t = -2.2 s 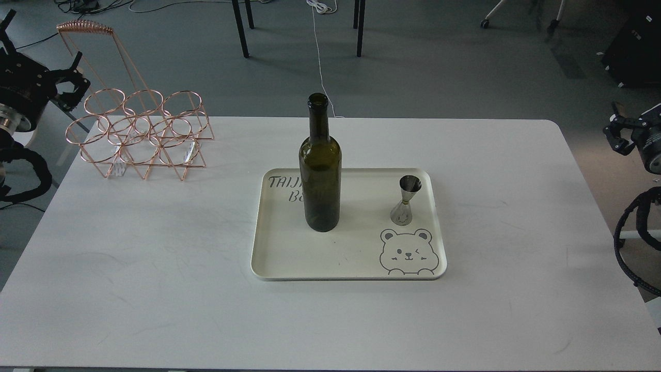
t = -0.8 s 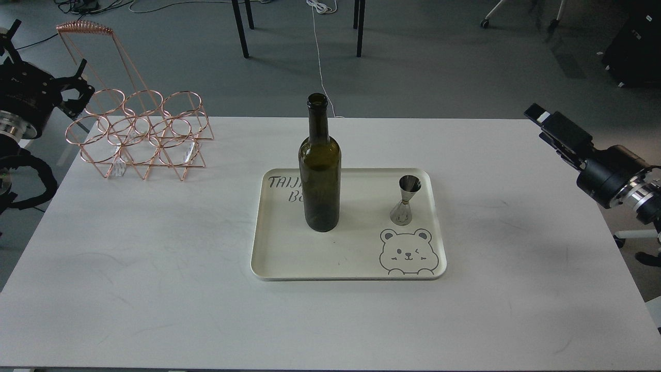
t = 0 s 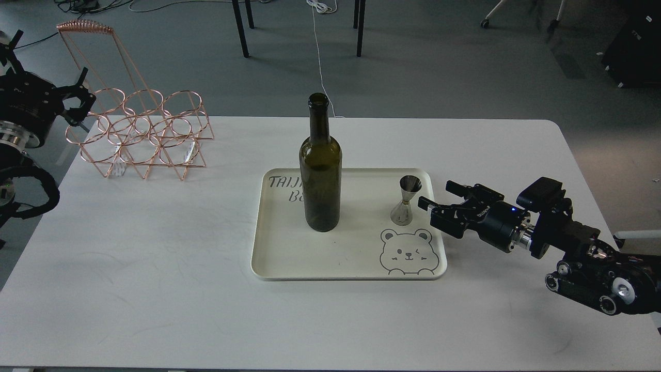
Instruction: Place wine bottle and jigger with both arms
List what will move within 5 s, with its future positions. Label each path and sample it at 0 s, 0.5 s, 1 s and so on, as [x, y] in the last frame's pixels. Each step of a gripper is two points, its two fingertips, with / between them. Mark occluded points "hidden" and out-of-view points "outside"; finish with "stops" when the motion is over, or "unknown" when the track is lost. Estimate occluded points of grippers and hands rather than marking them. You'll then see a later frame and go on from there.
steel jigger: [406, 200] [406, 199] [405, 196] [431, 181] [493, 176] [521, 201] stops
robot's left gripper: [18, 36]/[78, 67] [11, 42]/[72, 72] [3, 50]/[64, 79] outside/[57, 77] outside/[52, 74] outside/[49, 72] outside/[42, 70] outside/[36, 28] outside/[112, 25] [256, 85]/[225, 62] [334, 123]/[305, 98]
robot's right gripper: [420, 201]/[443, 188] [400, 202]/[415, 191] [398, 194]/[402, 191] [408, 183]/[411, 182] [497, 172]/[500, 171] [509, 199]/[522, 196] [520, 208]/[548, 202] [601, 176]/[630, 186] [642, 48]/[649, 79] outside/[631, 35] outside/[636, 31]

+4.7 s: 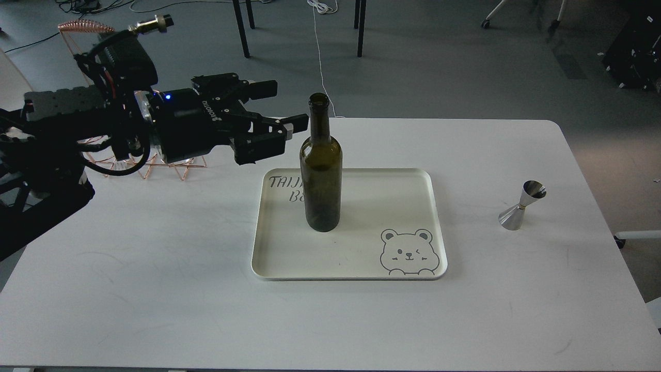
dark green wine bottle: [320, 172] [320, 172] [320, 172] [326, 177] [253, 101] [190, 68] [172, 68] [155, 69] [151, 68] [146, 66] [143, 67]
robot's left gripper: [310, 119]/[281, 90] [327, 119]/[297, 98] [346, 121]/[319, 101] [341, 123]/[334, 117] [275, 25]/[267, 21] outside outside outside outside outside outside
robot's right gripper: outside/[633, 30] outside/[636, 30] outside/[632, 28] outside/[635, 27] outside/[638, 21] outside/[639, 14] stops

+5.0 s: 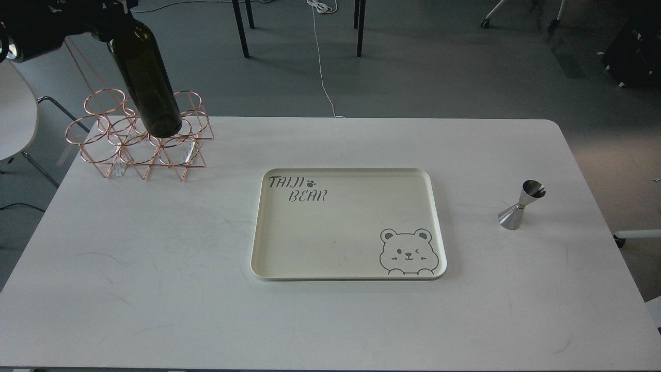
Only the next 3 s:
dark green wine bottle: [143, 67] [151, 87] [155, 102] [161, 117] stops
robot's left gripper: outside [143, 21]/[134, 16] [146, 40]/[131, 34] [143, 33]/[104, 28] outside outside/[26, 56] outside/[32, 99]
robot's right gripper: outside/[639, 13] outside/[644, 12] outside/[644, 12] outside/[644, 12] outside outside outside/[610, 94]

